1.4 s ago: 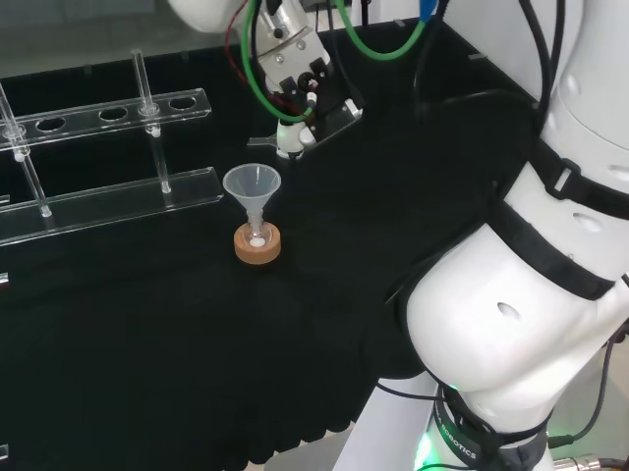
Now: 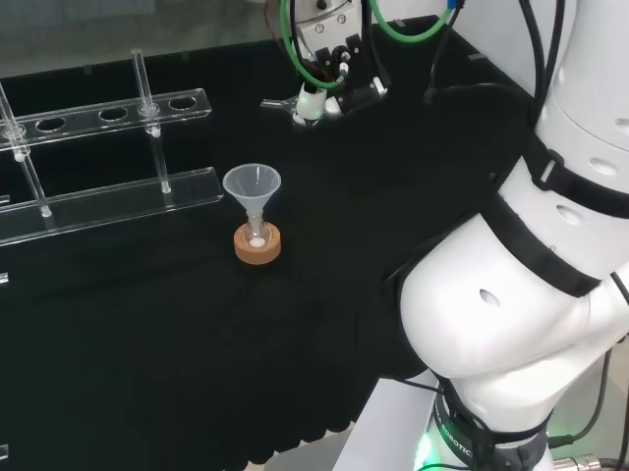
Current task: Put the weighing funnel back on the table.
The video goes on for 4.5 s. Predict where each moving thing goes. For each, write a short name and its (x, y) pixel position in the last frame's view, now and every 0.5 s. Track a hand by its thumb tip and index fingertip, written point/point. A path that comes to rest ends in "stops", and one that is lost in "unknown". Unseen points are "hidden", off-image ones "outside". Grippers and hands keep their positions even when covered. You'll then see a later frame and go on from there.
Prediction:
clear glass weighing funnel: (295, 109) (304, 129) (302, 151) (294, 167) (290, 177) (288, 180) stops
robot hand: (307, 120)/(310, 111) (313, 135)/(316, 129) (311, 155)/(313, 148) (303, 171)/(305, 164) (299, 181)/(301, 174) (297, 184)/(299, 177) (296, 186)/(298, 178) (295, 188)/(297, 180) (287, 189)/(282, 183) (281, 171)/(274, 172)

